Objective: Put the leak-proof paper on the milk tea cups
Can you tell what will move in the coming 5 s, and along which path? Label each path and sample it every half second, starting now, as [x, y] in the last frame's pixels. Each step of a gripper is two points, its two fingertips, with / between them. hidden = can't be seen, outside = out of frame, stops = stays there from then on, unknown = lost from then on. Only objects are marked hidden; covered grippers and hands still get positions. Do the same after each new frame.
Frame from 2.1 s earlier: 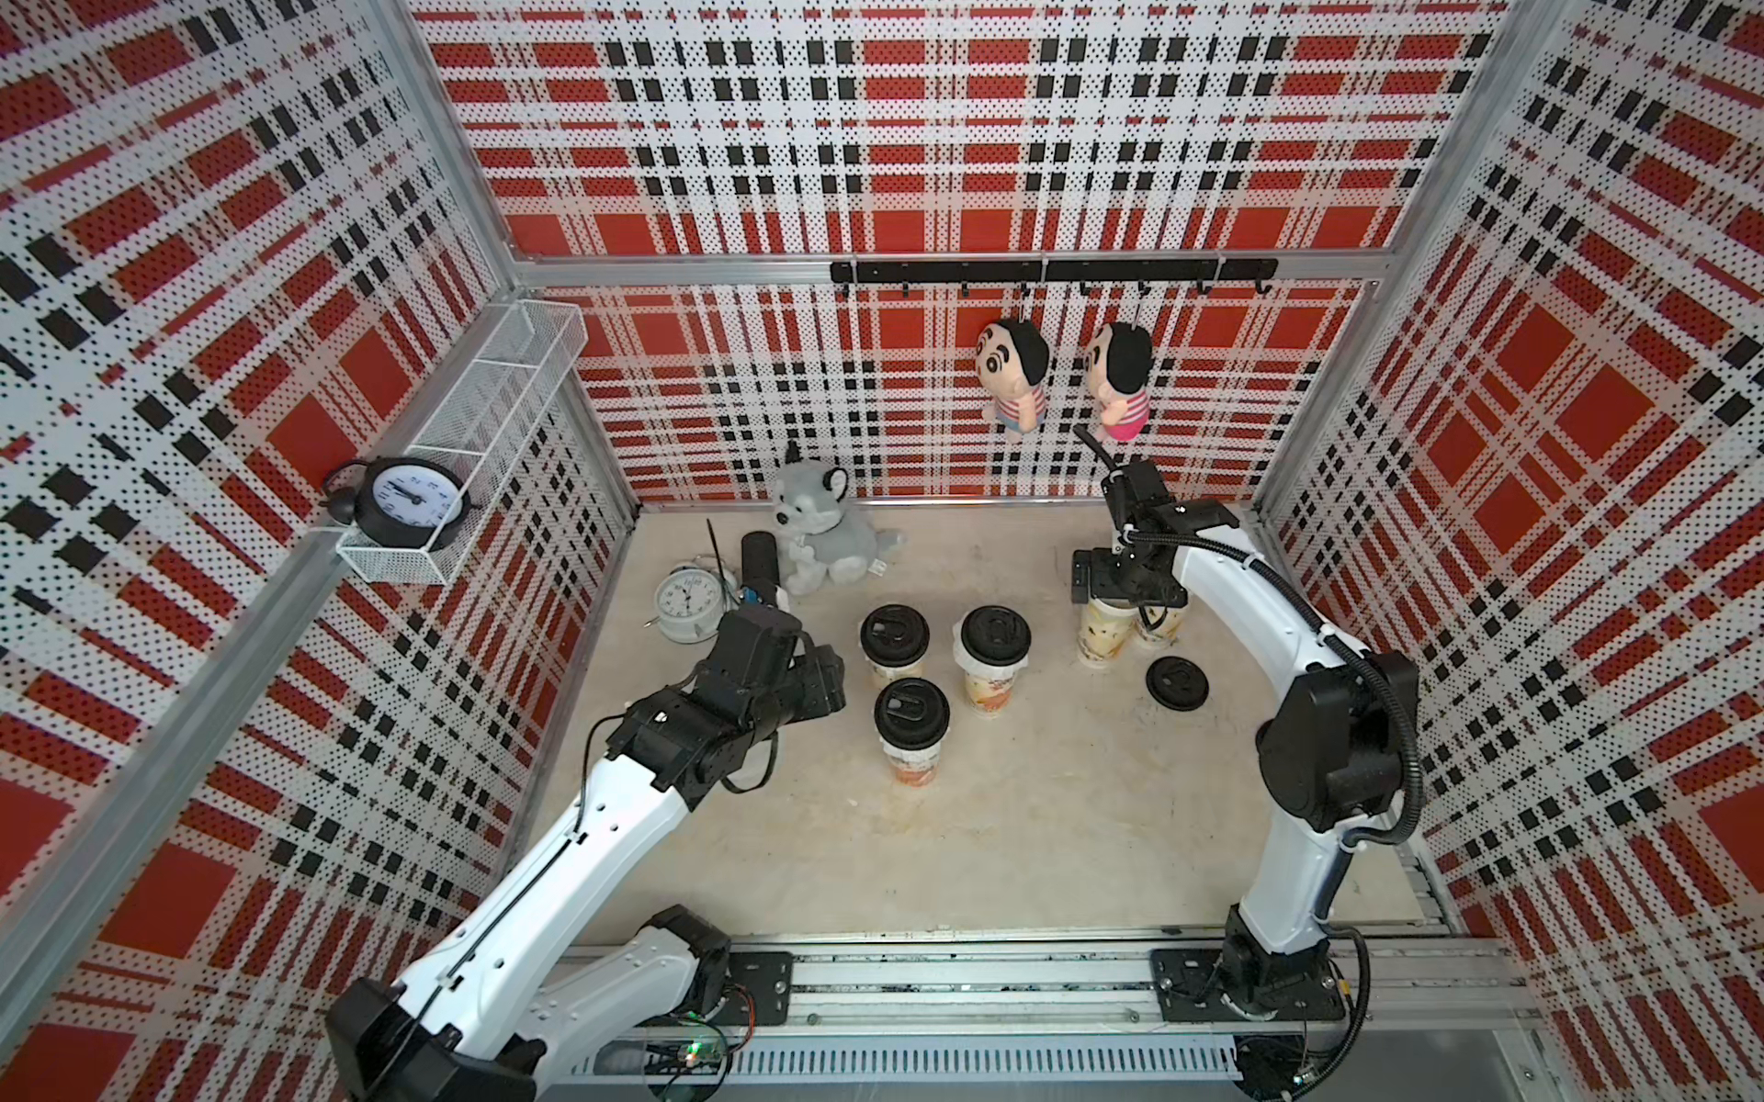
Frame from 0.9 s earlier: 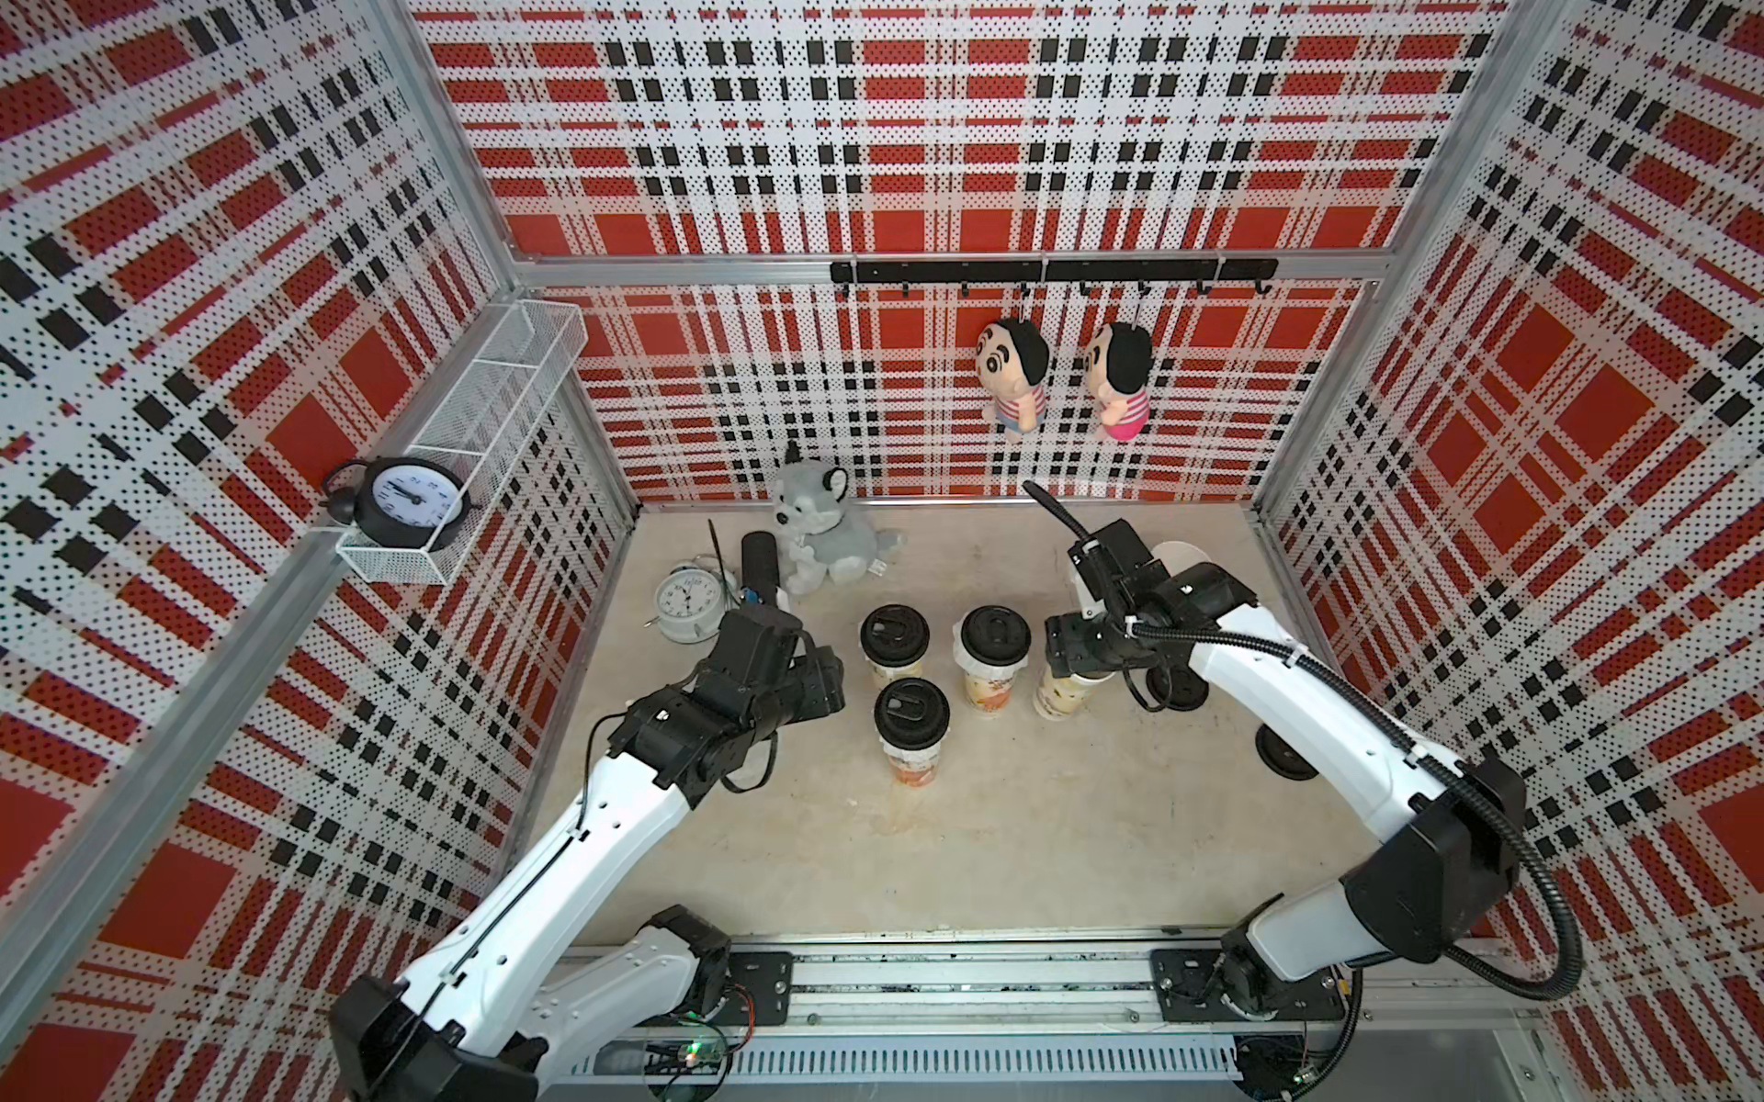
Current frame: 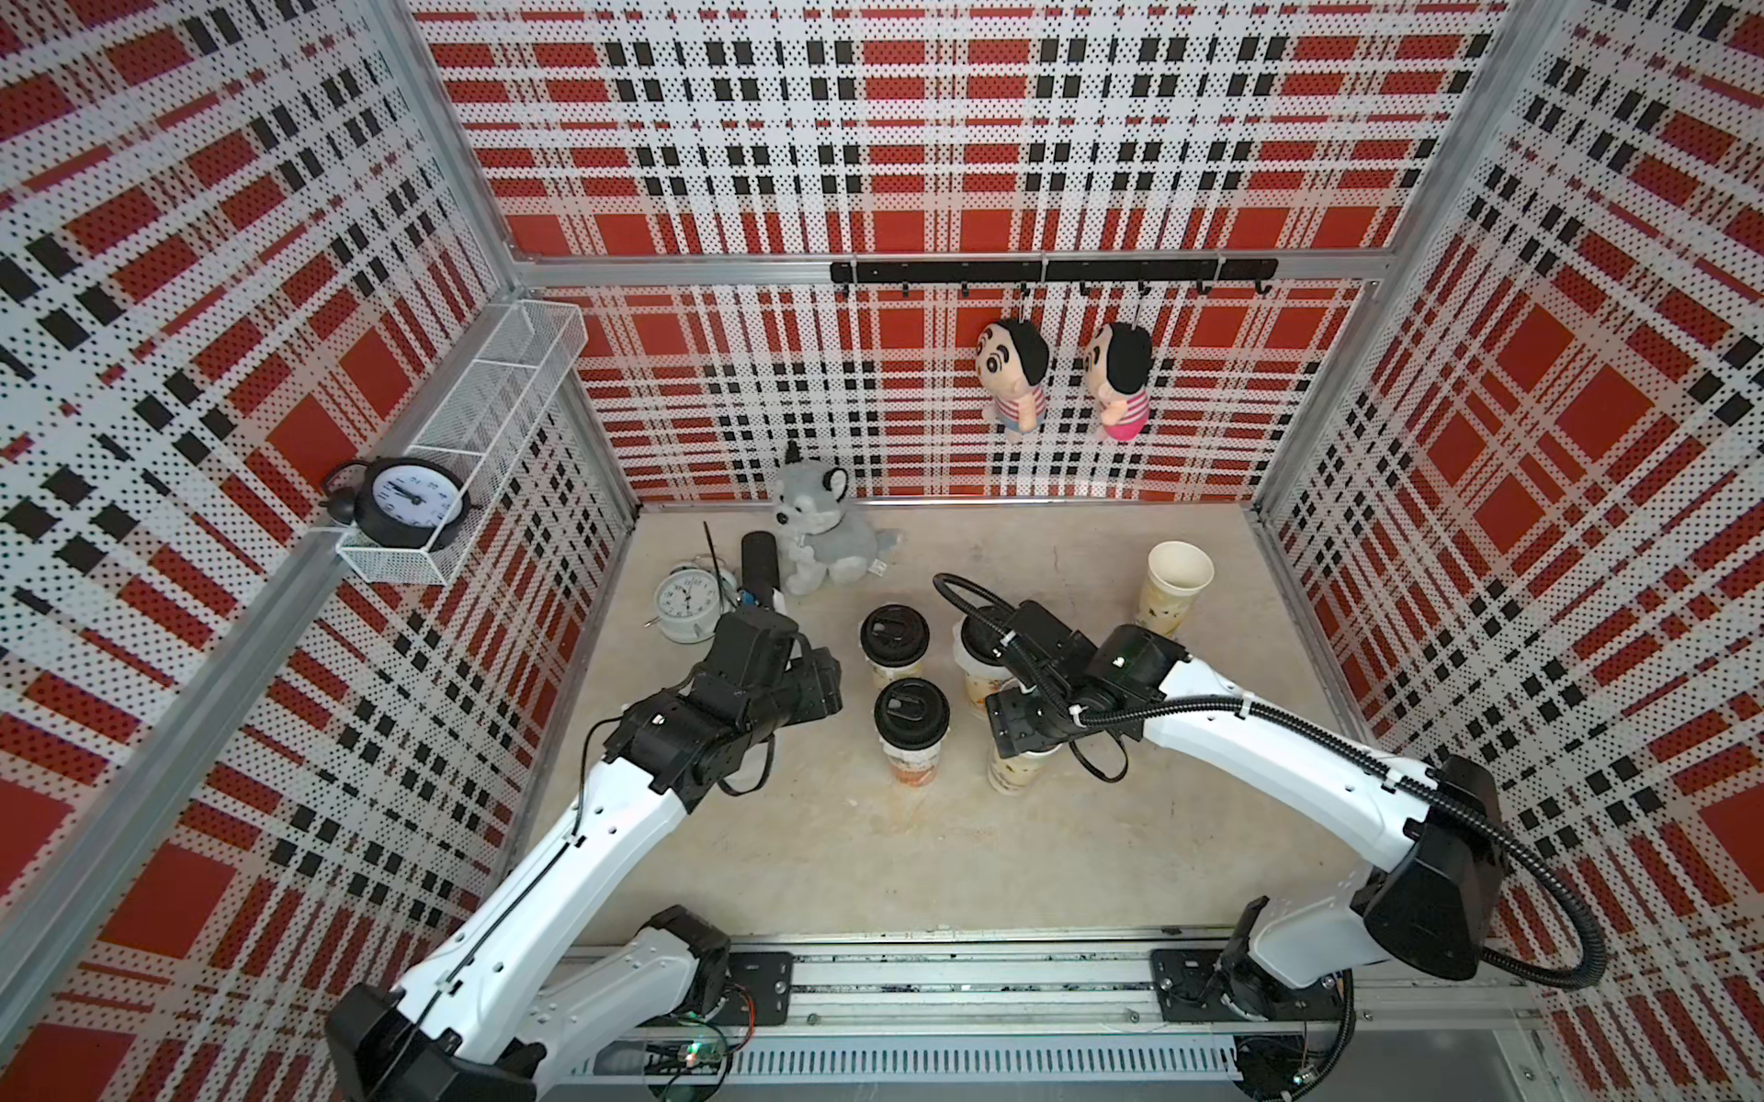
round white leak-proof paper: hidden hidden [736, 738] [736, 738] [736, 738] [736, 738] [736, 738] [736, 738] [733, 736] [711, 581] [912, 652]
robot's left gripper: [786, 679]/[837, 668] [786, 680]/[837, 669] [752, 693]/[800, 676] [663, 729]/[701, 700] [640, 740]/[673, 713] [663, 727]/[692, 709] [670, 722]/[694, 710] [673, 719]/[686, 712] [676, 715]/[677, 714] [677, 584]/[680, 584] [888, 610]/[890, 610]
robot's right gripper: [994, 731]/[1050, 716] [988, 747]/[1053, 730] [970, 712]/[1044, 693] [986, 645]/[1058, 624] [1003, 646]/[1067, 626] [1001, 647]/[1063, 628] [1001, 650]/[1063, 632] [1003, 650]/[1064, 632] [1008, 650]/[1070, 633] [1037, 625]/[1102, 616] [1090, 597]/[1159, 599]

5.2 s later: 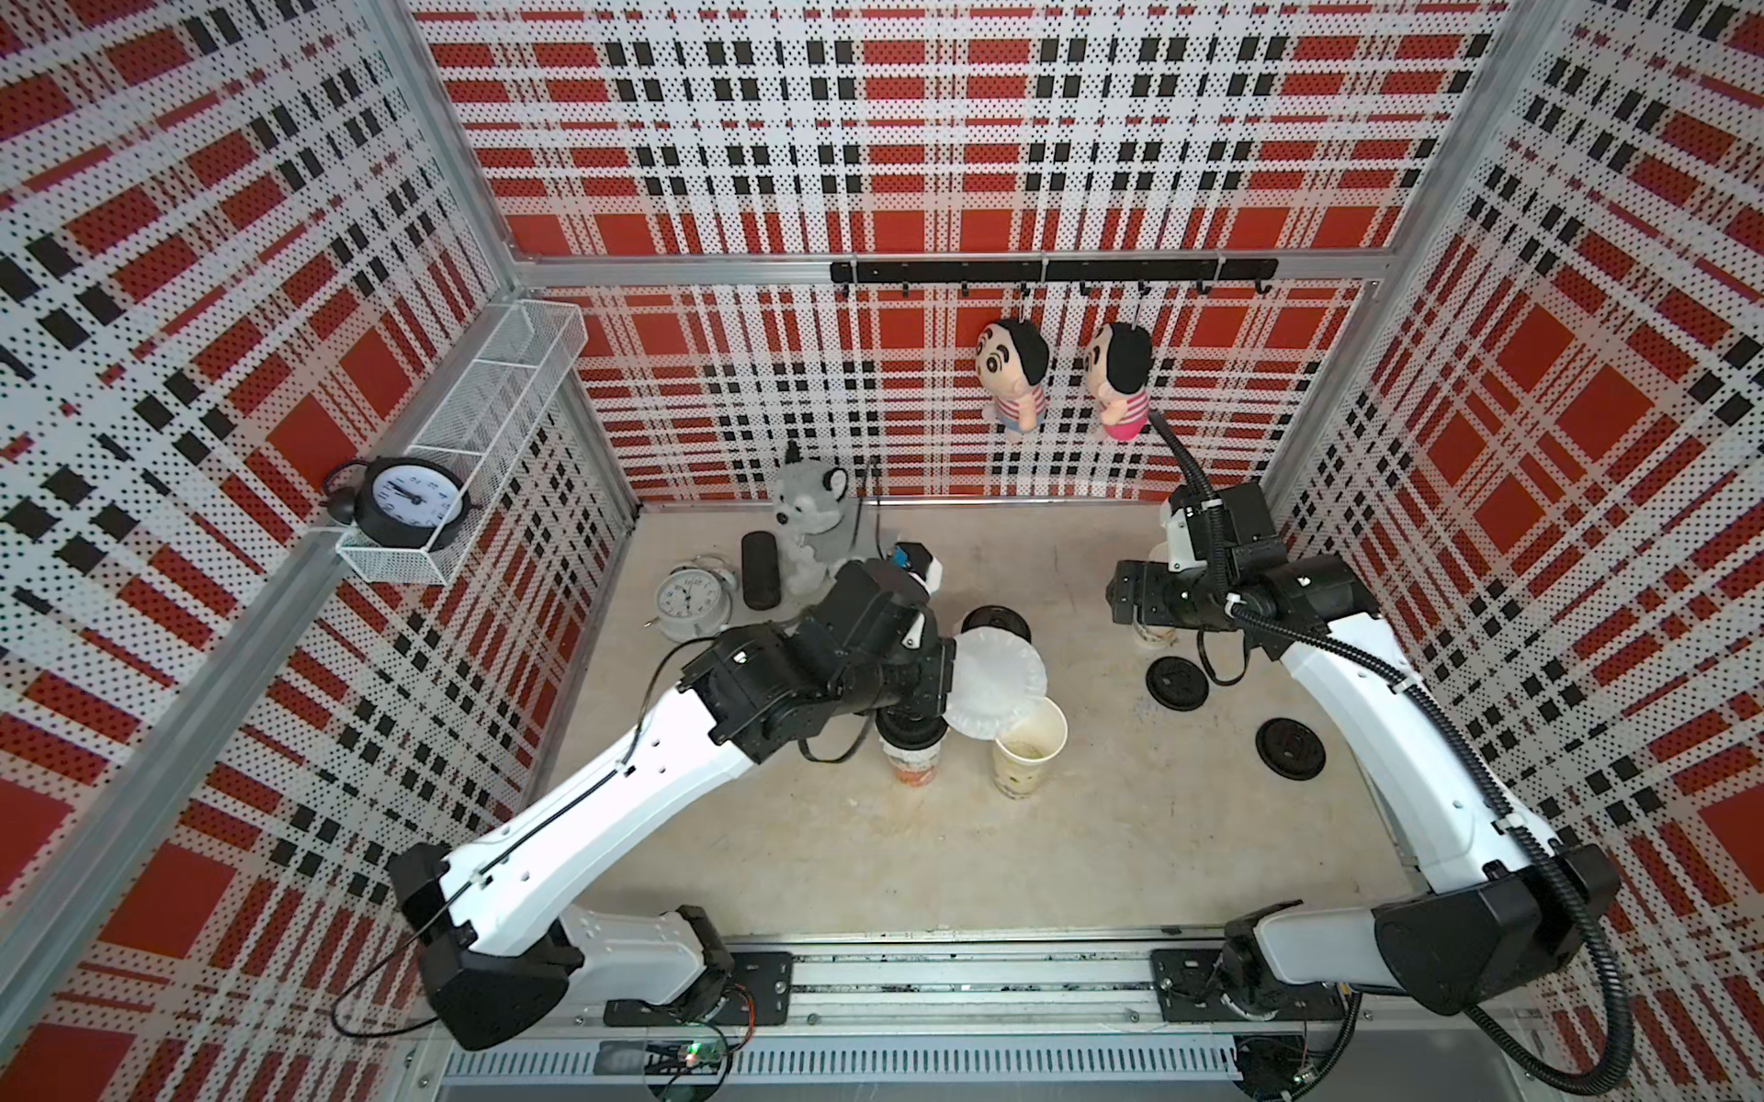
round white leak-proof paper: [992, 680] [1036, 736] [1031, 722] stops
robot's left gripper: [948, 663]/[950, 663] [1000, 716]/[1002, 717] [993, 707]/[994, 707] [993, 699]/[1001, 700] [987, 699]/[1002, 702] [978, 690]/[1017, 697] [912, 606]/[966, 607] [828, 605]/[879, 599] [846, 608]/[894, 607] stops
robot's right gripper: [1111, 592]/[1180, 598] [1117, 607]/[1187, 611] [1113, 613]/[1181, 617] [1112, 614]/[1180, 617] [1111, 615]/[1179, 618] [1112, 614]/[1183, 619] [1231, 613]/[1313, 639] [1255, 692]/[1330, 730] [1255, 733]/[1323, 774] stops

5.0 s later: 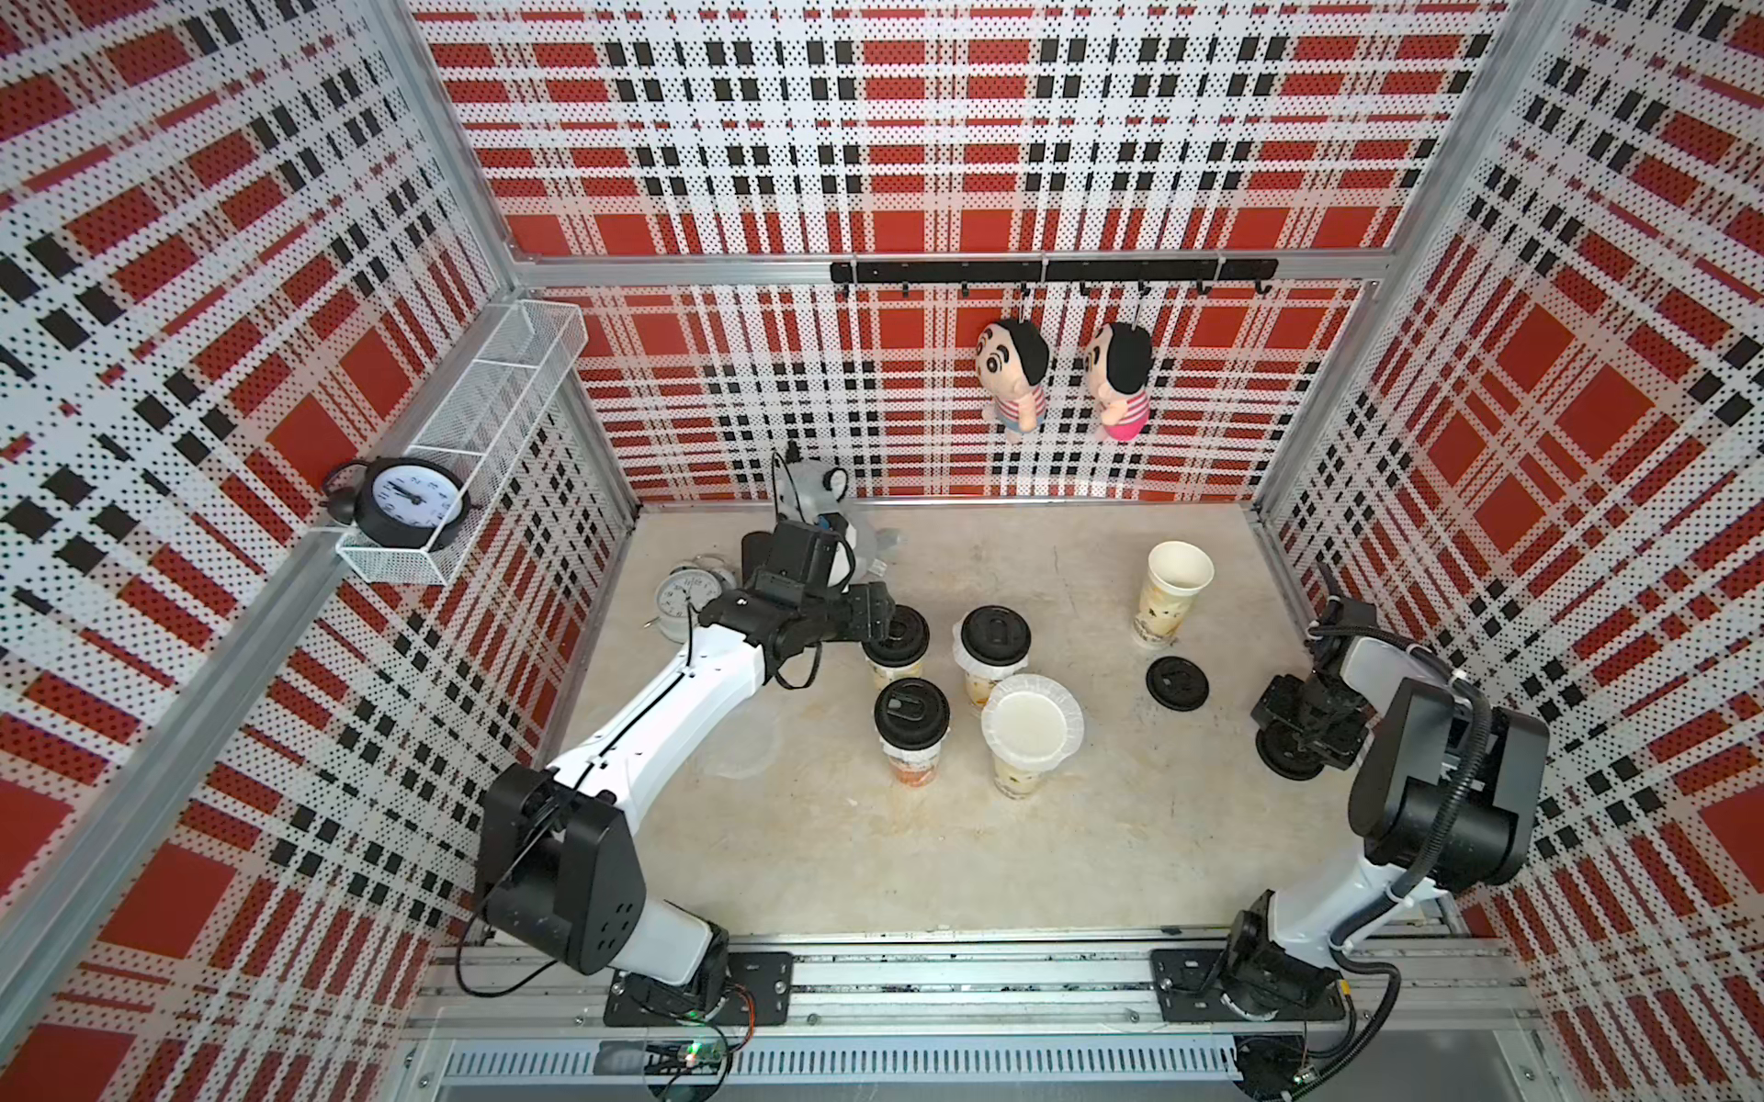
black plastic cup lid: [1290, 747] [1293, 749] [1293, 749] [1293, 749] [1293, 749] [1293, 749] [1291, 747] [1288, 745] [1289, 742] [1305, 696] [1212, 627]
robot's right gripper: [1267, 727]/[1323, 760] [1272, 728]/[1318, 755] [1268, 723]/[1310, 749] [1274, 718]/[1329, 751] [1280, 718]/[1339, 752] [1277, 719]/[1337, 754] [1267, 728]/[1325, 763] [1264, 727]/[1316, 762] [1267, 728]/[1315, 760] [1294, 686]/[1345, 719] [1194, 602]/[1251, 613]

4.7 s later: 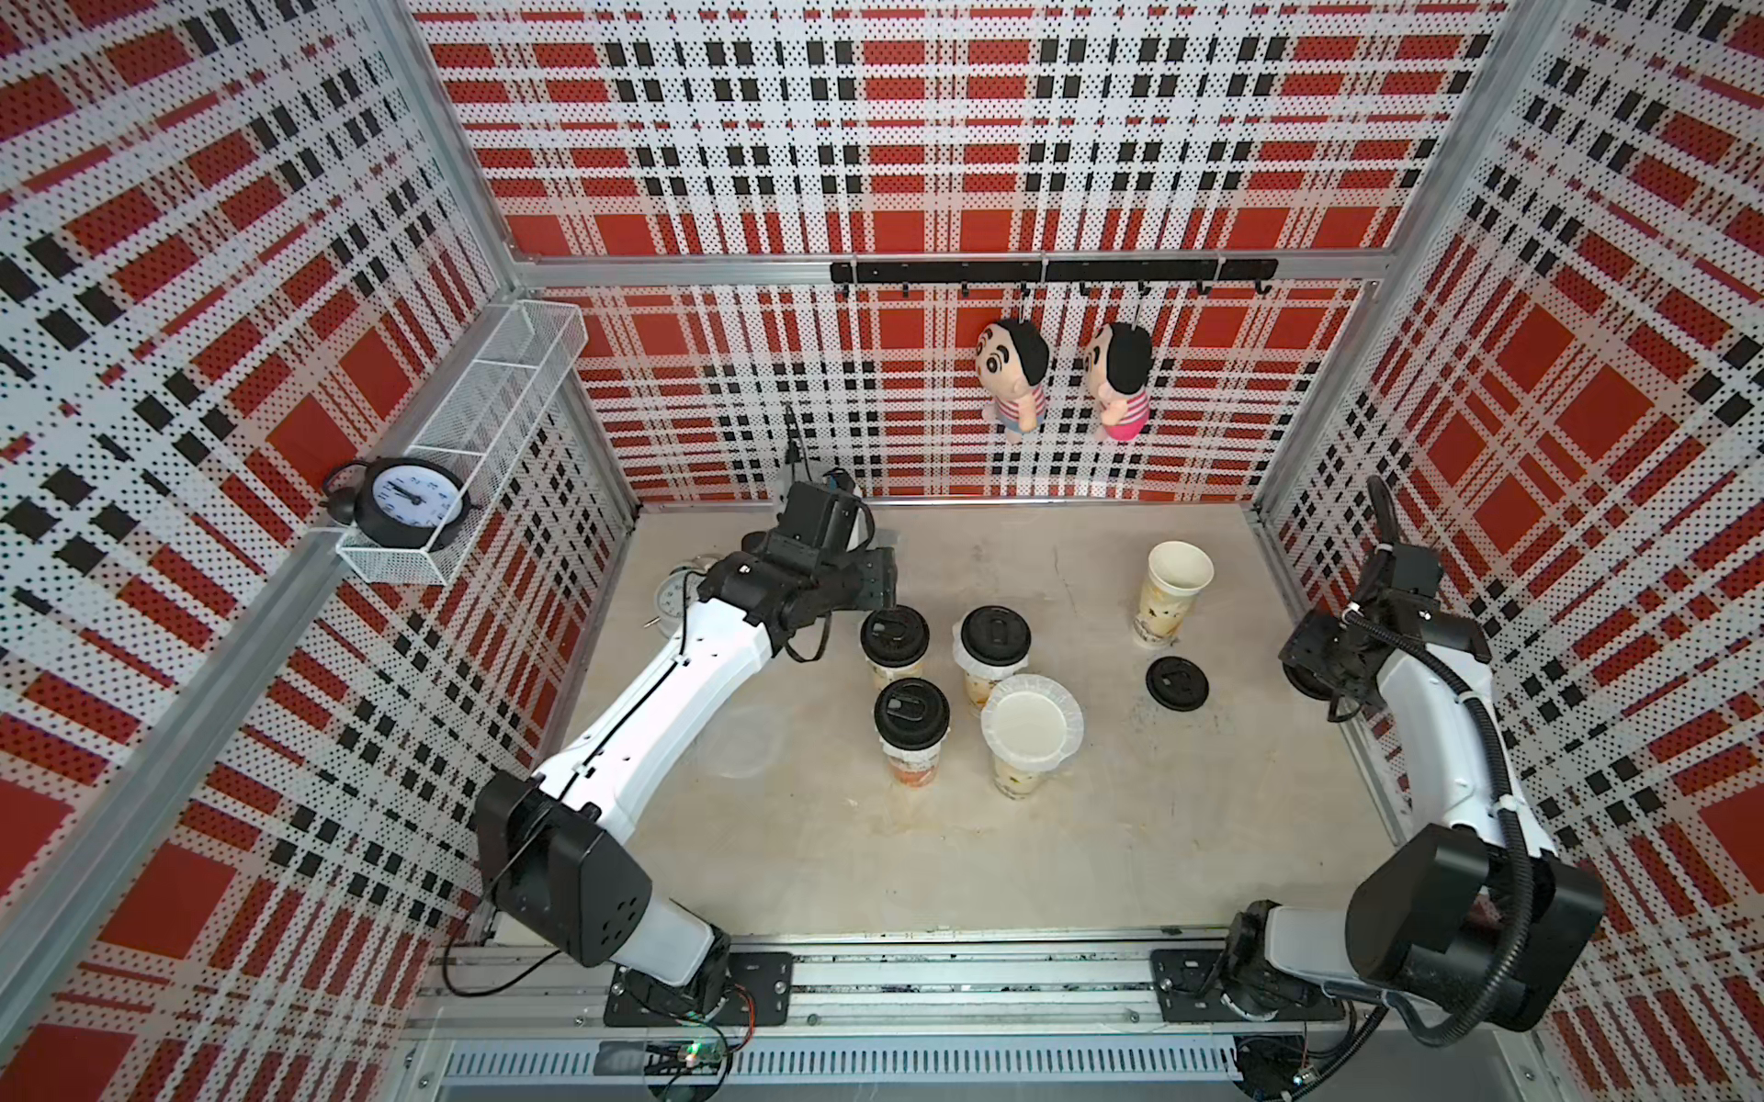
black plastic cup lid: [1315, 667] [1144, 601] [1064, 650] [1042, 698] [1031, 719] stops
robot's left gripper: [845, 574]/[895, 573] [821, 578]/[871, 576] [810, 584]/[860, 582] [812, 588]/[862, 586] [809, 587]/[859, 585] [809, 587]/[859, 585] [809, 587]/[859, 585] [809, 587]/[859, 585] [809, 588]/[859, 586] [840, 584]/[888, 588] [960, 651]/[1002, 674]
robot's right gripper: [1293, 651]/[1347, 681] [1126, 602]/[1182, 601] [1041, 661]/[1093, 641] [1022, 711]/[1070, 685] [1009, 728]/[1057, 704] [1008, 729]/[1057, 705] [1010, 733]/[1058, 710] [1006, 735]/[1062, 708] [1003, 735]/[1064, 707] [1012, 677]/[1079, 660] [1113, 658]/[1178, 665]

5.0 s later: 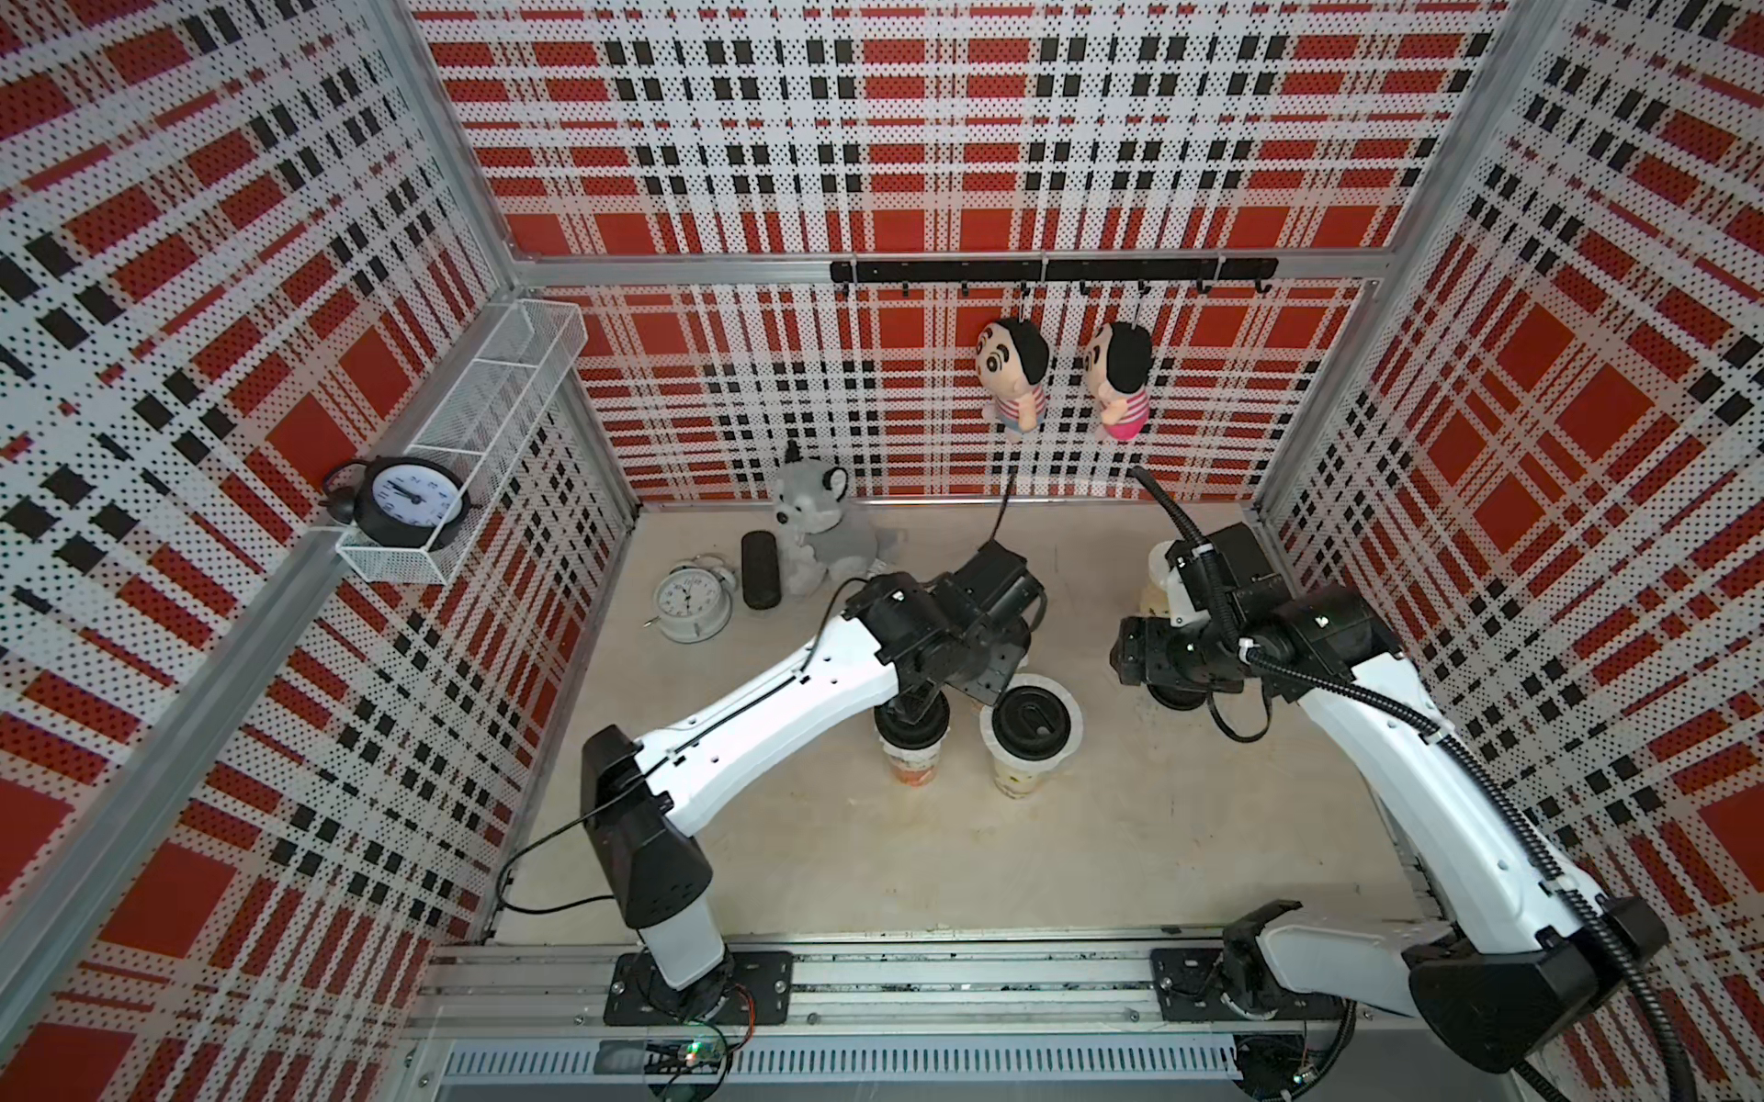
robot's left gripper: [960, 651]/[1002, 674] [992, 673]/[1034, 699] [993, 679]/[1034, 705] [992, 688]/[1032, 714] stops
robot's right gripper: [1113, 658]/[1178, 664] [1114, 677]/[1177, 682] [1115, 683]/[1177, 687] [1113, 690]/[1174, 694] [1106, 697]/[1163, 701] [1087, 705]/[1125, 706] [1069, 714]/[1103, 713] [1061, 714]/[1094, 713] stops

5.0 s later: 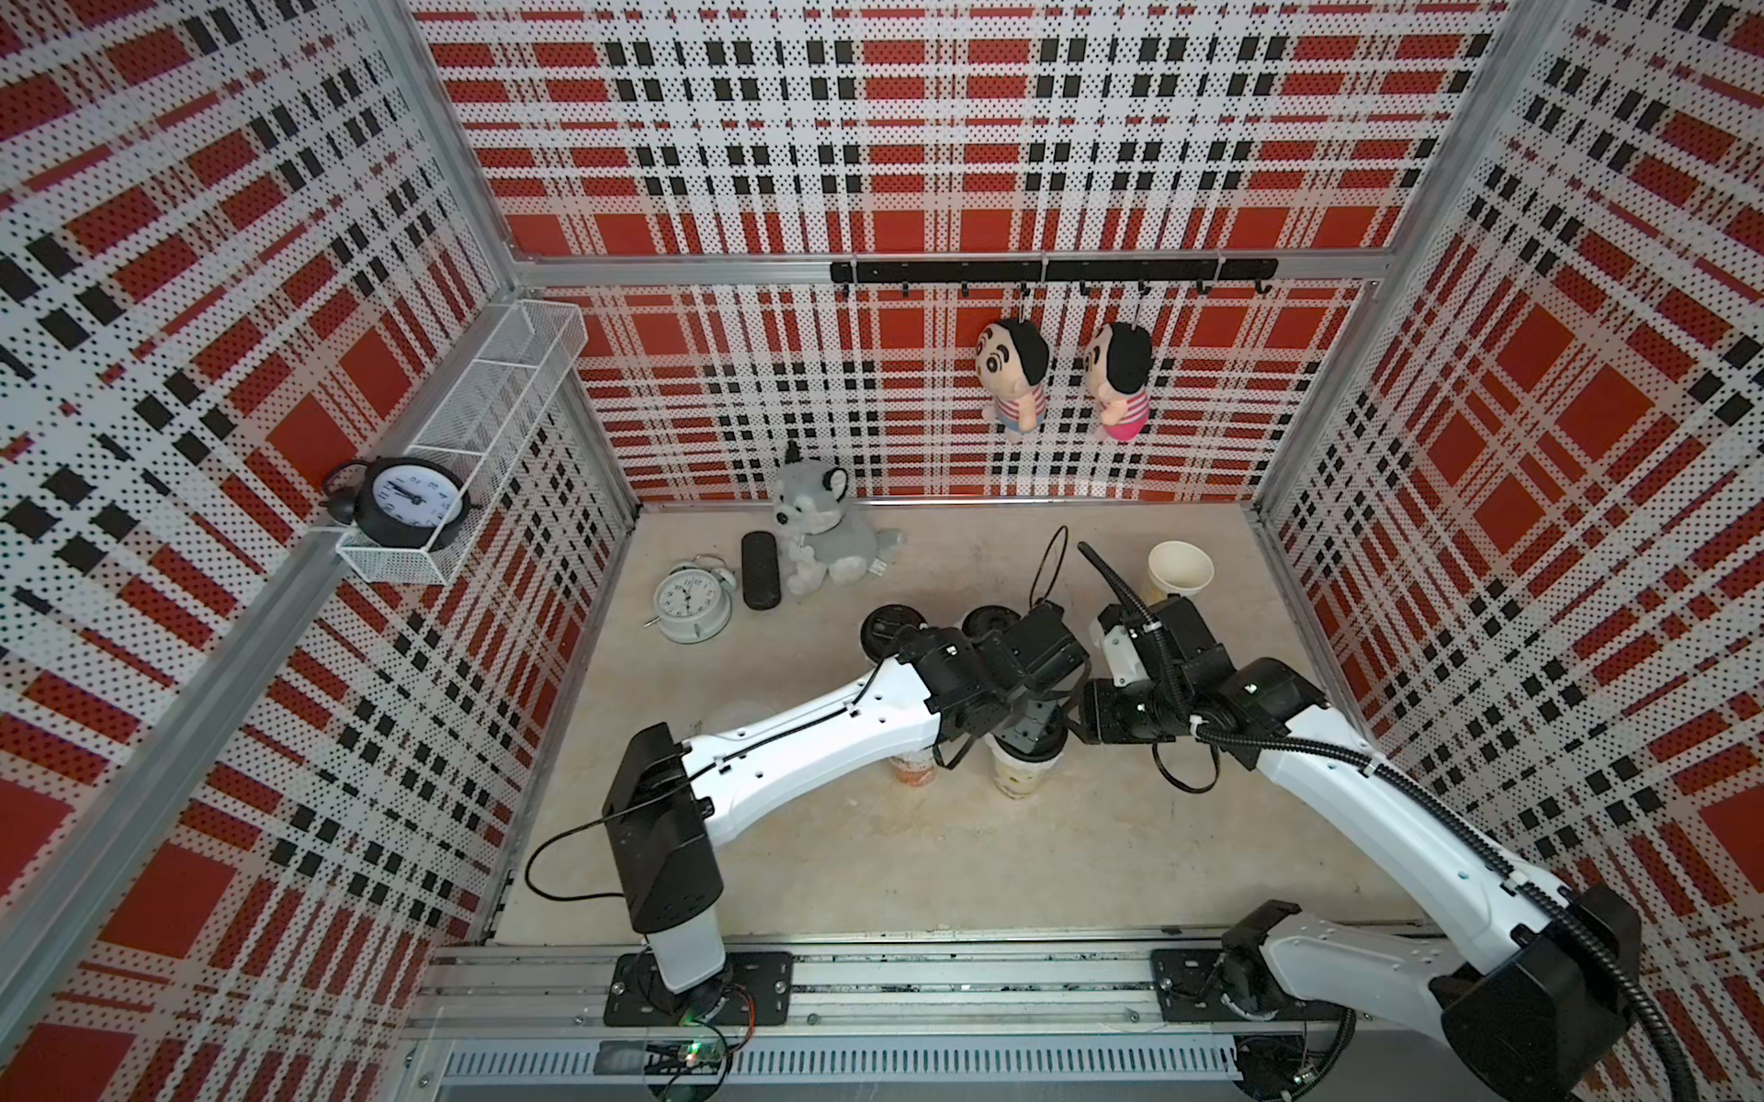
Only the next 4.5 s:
robot's left gripper: [995, 696]/[1035, 720] [996, 697]/[1037, 720] [997, 697]/[1037, 720] [1002, 691]/[1043, 715] [1004, 684]/[1028, 695] [983, 716]/[1004, 722] stops

